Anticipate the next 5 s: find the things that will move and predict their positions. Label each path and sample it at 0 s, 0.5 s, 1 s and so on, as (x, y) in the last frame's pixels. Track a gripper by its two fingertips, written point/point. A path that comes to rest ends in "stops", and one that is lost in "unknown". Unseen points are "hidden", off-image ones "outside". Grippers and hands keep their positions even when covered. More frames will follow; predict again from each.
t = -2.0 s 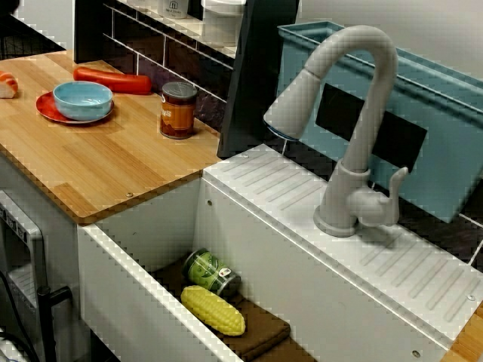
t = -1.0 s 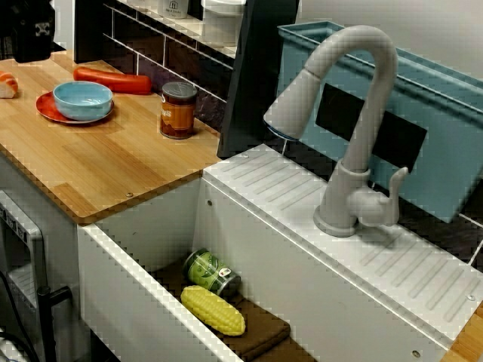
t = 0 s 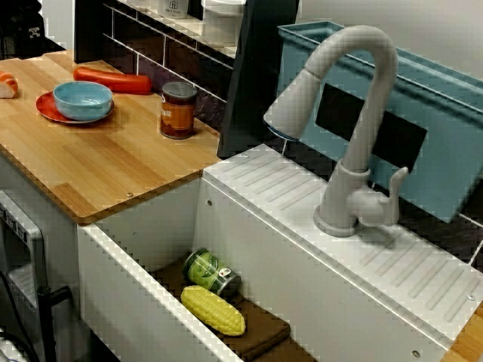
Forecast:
black robot gripper: (6, 41)/(29, 57) (28, 47)/(50, 65) (49, 54)/(72, 73) (62, 66)/(83, 86) (68, 81)/(88, 102) (74, 89)/(95, 109) (79, 89)/(102, 107) (83, 84)/(105, 100) (83, 84)/(105, 100) (85, 91)/(107, 107) (93, 97)/(115, 115)

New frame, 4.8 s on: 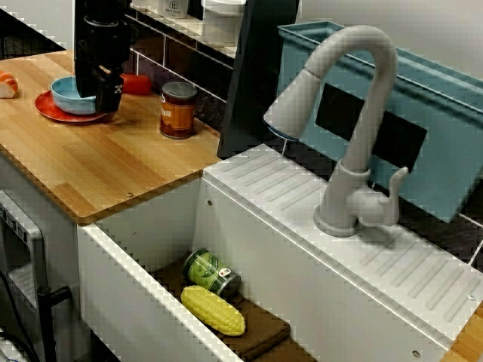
light blue bowl: (80, 95) (84, 100) (90, 109) (89, 115) (89, 115) (89, 115) (89, 115) (89, 115) (89, 115) (98, 120) (116, 133)
red plate: (73, 106) (78, 109) (86, 114) (85, 120) (85, 120) (85, 120) (85, 120) (85, 120) (85, 120) (95, 123) (113, 135)
black robot gripper: (86, 96)/(108, 112) (93, 102)/(115, 123) (94, 112)/(115, 136) (89, 122)/(109, 142) (92, 142)/(111, 164) (86, 113)/(108, 132) (76, 97)/(98, 116) (81, 112)/(103, 133) (91, 116)/(114, 135) (109, 125)/(132, 147) (118, 141)/(140, 173)

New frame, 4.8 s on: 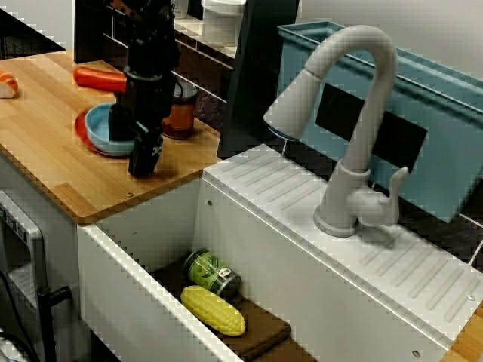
light blue bowl: (115, 130) (116, 137) (117, 144) stops
red plate: (113, 132) (114, 140) (114, 149) stops
black robot gripper: (119, 140)/(140, 174) (117, 142)/(139, 171) (115, 145)/(138, 168) (107, 121)/(130, 141) (93, 80)/(117, 97) (80, 77)/(103, 95) (66, 77)/(88, 97) (56, 84)/(78, 104) (54, 88)/(75, 109) stops

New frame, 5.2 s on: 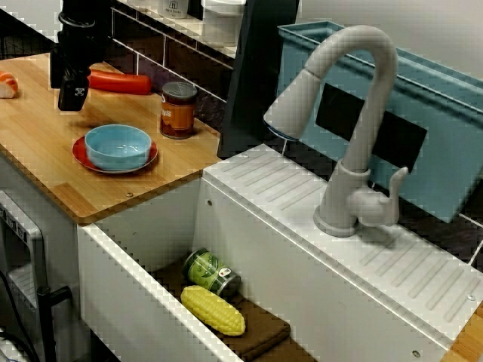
black robot gripper: (60, 87)/(70, 109) (66, 80)/(63, 102) (63, 72)/(57, 93) (70, 67)/(68, 88) (72, 73)/(70, 95) (75, 70)/(75, 91) (79, 67)/(80, 87) (82, 61)/(84, 80) (83, 52)/(86, 70) (86, 52)/(90, 70) (90, 57)/(96, 74)

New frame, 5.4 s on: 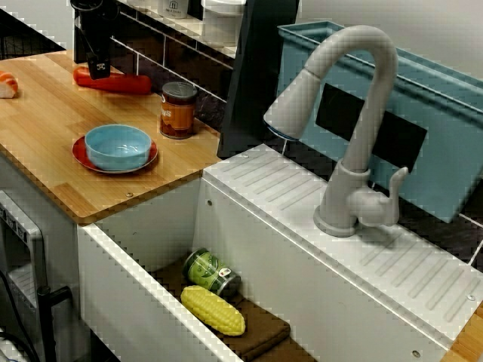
red toy sausage: (112, 81) (112, 81) (112, 81) (112, 81) (112, 81) (112, 81) (108, 80) (104, 79) (100, 81) (95, 83) (90, 85)
black robot gripper: (93, 60)/(100, 78) (94, 62)/(102, 79) (95, 64)/(103, 81) (96, 65)/(104, 83) (99, 69)/(106, 86) (102, 72)/(108, 89) (100, 71)/(106, 86) (98, 70)/(104, 84) (94, 71)/(99, 83) (88, 71)/(93, 84) (81, 73)/(87, 86)

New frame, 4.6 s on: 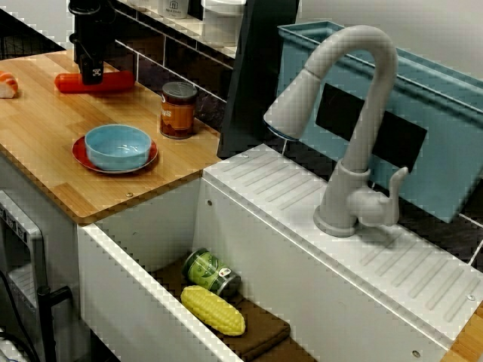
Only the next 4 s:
red toy sausage: (94, 83) (89, 85) (86, 88) stops
black robot gripper: (87, 71)/(92, 84) (80, 73)/(85, 86) (75, 77)/(80, 90) (73, 79)/(77, 93) (68, 75)/(75, 90) (61, 67)/(75, 84) (58, 66)/(79, 85) (61, 74)/(83, 94) (63, 82)/(87, 104)

